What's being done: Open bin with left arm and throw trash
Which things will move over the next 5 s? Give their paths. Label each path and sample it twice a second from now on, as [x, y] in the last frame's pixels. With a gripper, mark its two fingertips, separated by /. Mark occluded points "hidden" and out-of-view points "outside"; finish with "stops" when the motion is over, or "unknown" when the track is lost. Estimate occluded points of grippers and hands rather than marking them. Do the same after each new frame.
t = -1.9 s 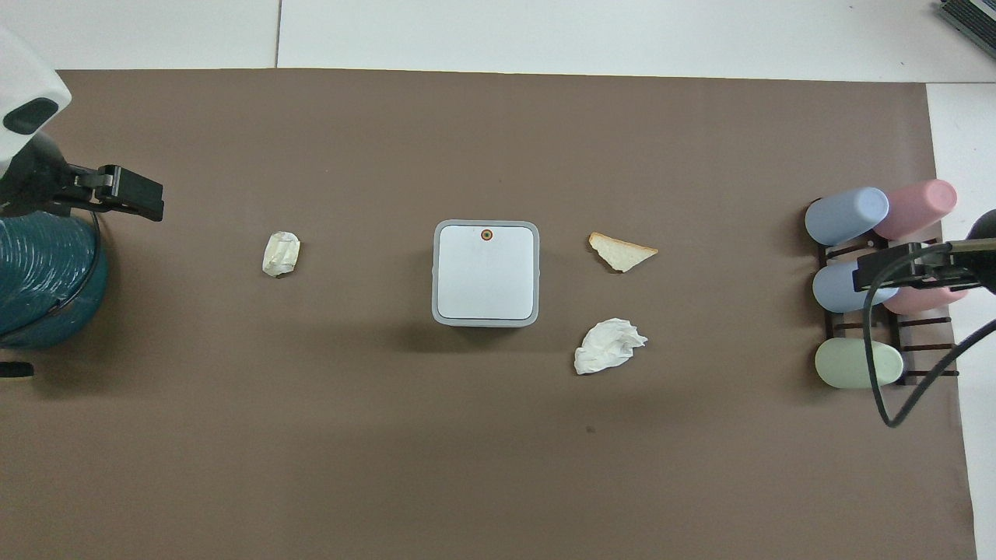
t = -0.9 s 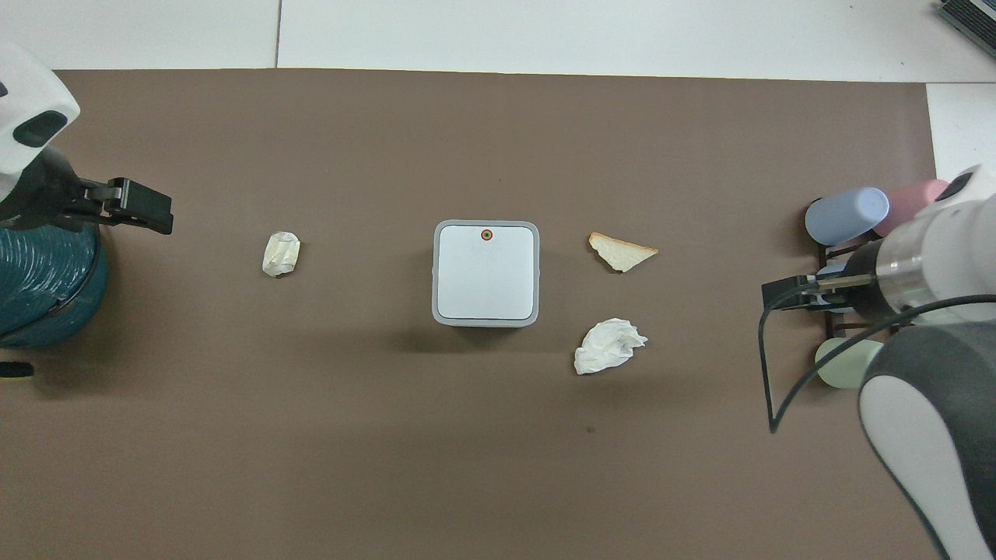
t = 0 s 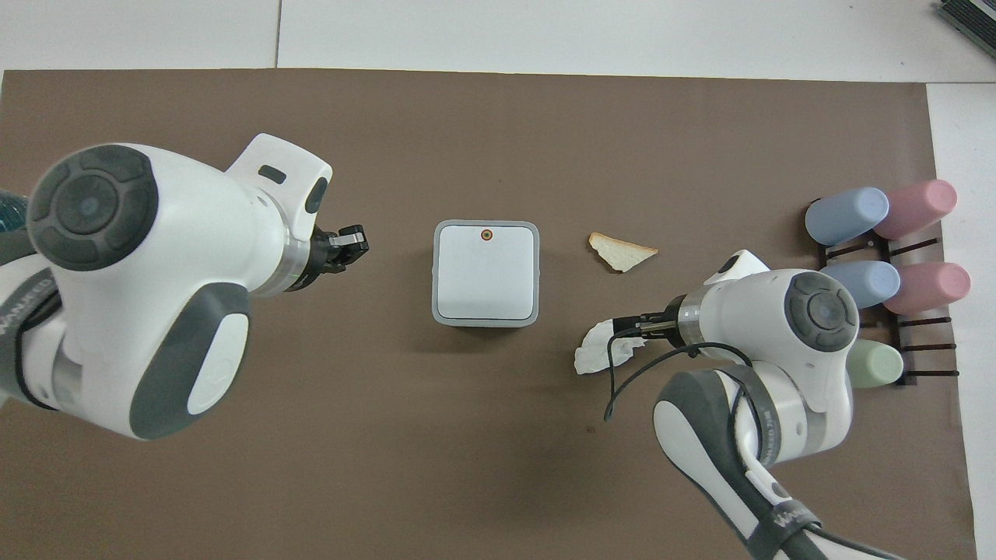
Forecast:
white bin lid: [486, 272] [486, 272] [486, 272] [486, 272] [486, 272] [486, 272] [486, 284] [486, 313] stops
crumpled white tissue: [608, 345] [608, 345] [614, 341] [648, 326] [704, 301] [721, 285] [718, 274] [665, 258] [544, 246] [498, 252] [477, 266]
robot's left gripper: [373, 255]/[372, 256] [428, 240]/[427, 240] [469, 247]/[468, 247] [483, 253]/[482, 254] [484, 254]/[483, 254] [483, 253]/[483, 254] [397, 214]/[396, 215] [298, 197]/[293, 199] [308, 228]/[262, 243] [312, 239]/[264, 253] [313, 248]/[271, 259]
robot's right gripper: [664, 325]/[611, 328] [645, 339]/[598, 345] [624, 340]/[613, 341] [644, 328]/[642, 328] [714, 302]/[711, 302] [727, 282]/[724, 281] [714, 265]/[711, 264] [604, 248]/[601, 247] [517, 245]/[514, 244] [498, 260]/[493, 259] [521, 263]/[472, 250]

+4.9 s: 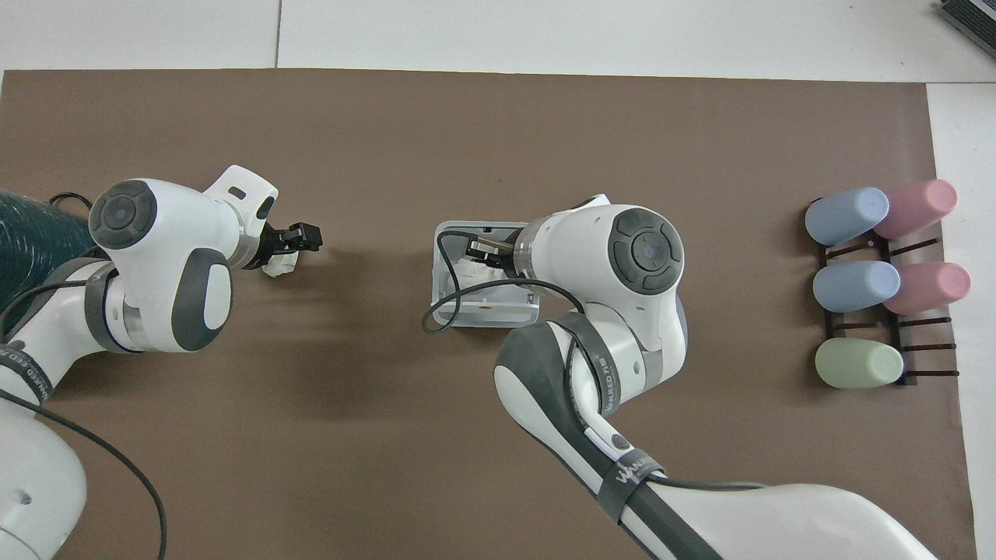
small cream paper wad: [282, 254] [287, 251] [291, 241] [333, 234] [423, 256] [491, 282] [503, 291] stops
triangular bread piece: hidden [621, 252] [621, 252] [621, 252] [621, 252] [620, 252] [619, 252] [618, 251] [619, 241] [577, 223] [497, 241]
robot's left gripper: [314, 243]/[268, 256] [303, 252]/[284, 257] [295, 236]/[293, 237] [378, 236]/[376, 236] [468, 274]/[460, 276] [491, 262]/[438, 275] [362, 210]/[305, 228] [244, 215]/[175, 227] [147, 227]/[70, 231] [130, 232]/[48, 232] [164, 242]/[78, 239]
robot's right gripper: [514, 263]/[479, 254] [541, 242]/[483, 224] [659, 219]/[600, 219] [661, 231]/[614, 258] [644, 232]/[606, 269] [633, 226]/[599, 264] [618, 233]/[602, 250] [616, 236]/[609, 241] [609, 211]/[600, 214] [516, 214]/[507, 216] [483, 239]/[474, 241]

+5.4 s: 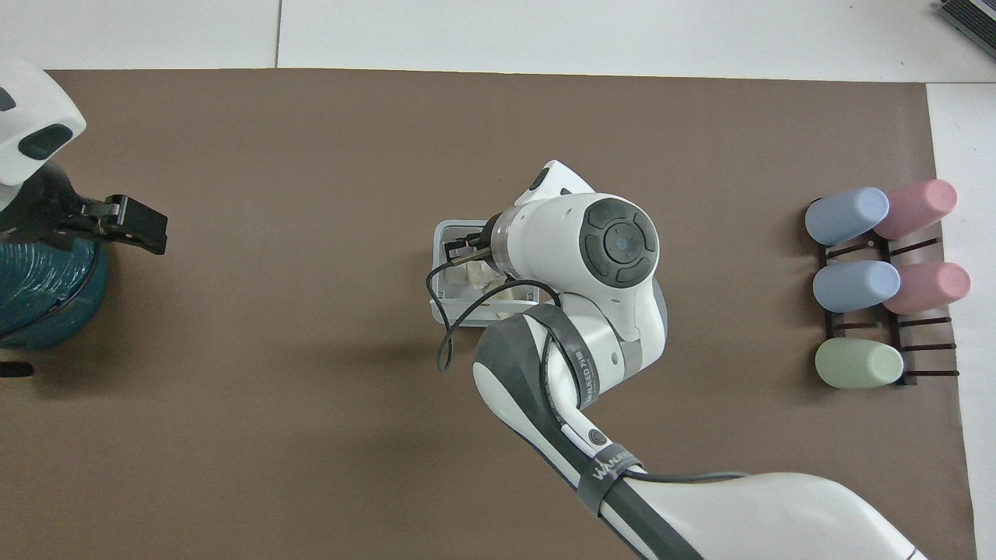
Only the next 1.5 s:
robot's left gripper: [158, 243]/[71, 241] [154, 241]/[67, 240] [154, 235]/[68, 235] [154, 216]/[67, 216]
robot's right gripper: [494, 238]/[463, 245] [528, 222]/[469, 232] [679, 169]/[614, 175] [838, 190]/[758, 188]

